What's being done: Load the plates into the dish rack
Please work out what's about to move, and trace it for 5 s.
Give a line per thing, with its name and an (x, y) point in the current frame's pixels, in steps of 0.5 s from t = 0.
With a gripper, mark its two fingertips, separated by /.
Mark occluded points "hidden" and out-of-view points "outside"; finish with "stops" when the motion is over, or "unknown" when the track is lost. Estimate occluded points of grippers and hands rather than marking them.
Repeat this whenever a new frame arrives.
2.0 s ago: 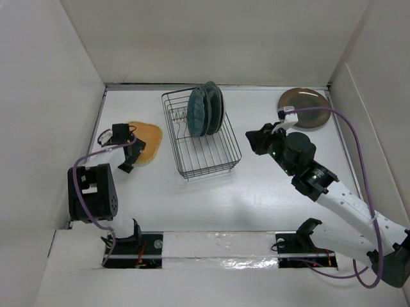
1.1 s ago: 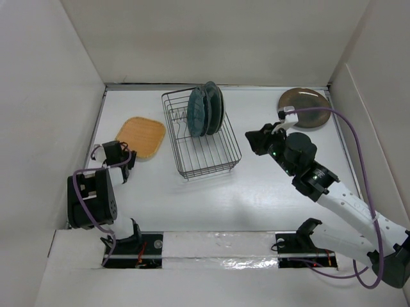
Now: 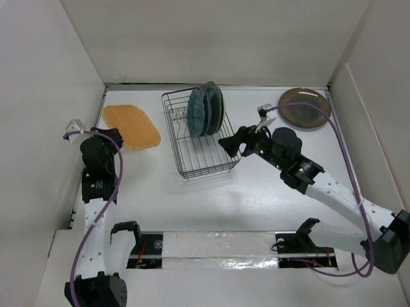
orange woven square plate: (131, 127) (169, 118) (184, 118) (190, 123) (197, 107) (195, 111) (193, 112) stops
robot's left gripper: (113, 130)/(115, 128) (144, 118)/(146, 116) (153, 116)/(155, 115) (149, 127)/(164, 123) (153, 130)/(161, 130) (165, 141)/(168, 142) stops
robot's right gripper: (218, 141)/(233, 135) (192, 134)/(206, 128) (197, 126)/(198, 126) (201, 122)/(202, 122) (207, 95)/(208, 95) (201, 104)/(202, 104) (199, 104)/(199, 104) (189, 104)/(199, 102) (197, 85)/(213, 84) (309, 110)/(309, 111) (311, 131)/(313, 138)

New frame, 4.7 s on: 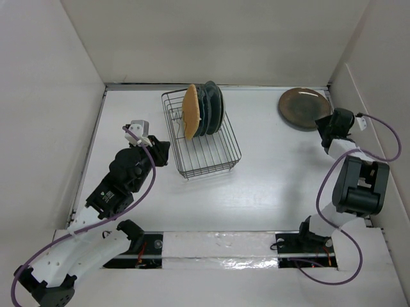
brown round glazed plate: (304, 107) (304, 107) (304, 106) (304, 105) (303, 105) (303, 108) (291, 125) (276, 144) (272, 147) (274, 145) (274, 115)
robot's right gripper: (319, 121)/(323, 130) (310, 127)/(311, 135) (313, 122)/(314, 125) (314, 125)/(314, 125) (314, 124)/(316, 128) (317, 125)/(317, 125) (309, 143)/(309, 143) (298, 150)/(303, 158) (292, 150)/(297, 157) (294, 151)/(294, 151) (314, 132)/(314, 132)

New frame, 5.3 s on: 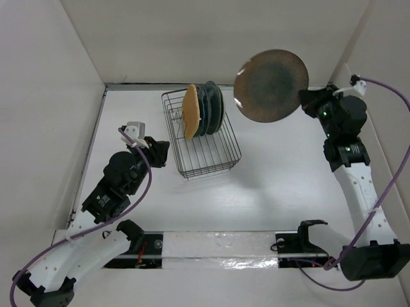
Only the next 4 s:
brown round glazed plate: (271, 86) (199, 68) (191, 78) (185, 91) (184, 102) hidden hidden hidden (181, 111)
robot's left gripper: (165, 141)/(168, 141) (163, 141)/(167, 141) (149, 140)/(164, 139) stops
robot's right gripper: (300, 91)/(300, 91) (228, 59)/(228, 59) (209, 69)/(209, 69) (198, 80)/(198, 80) (193, 82)/(193, 82) (187, 93)/(187, 93) (181, 104)/(189, 102) (182, 89)/(207, 88) (285, 123)/(307, 132)

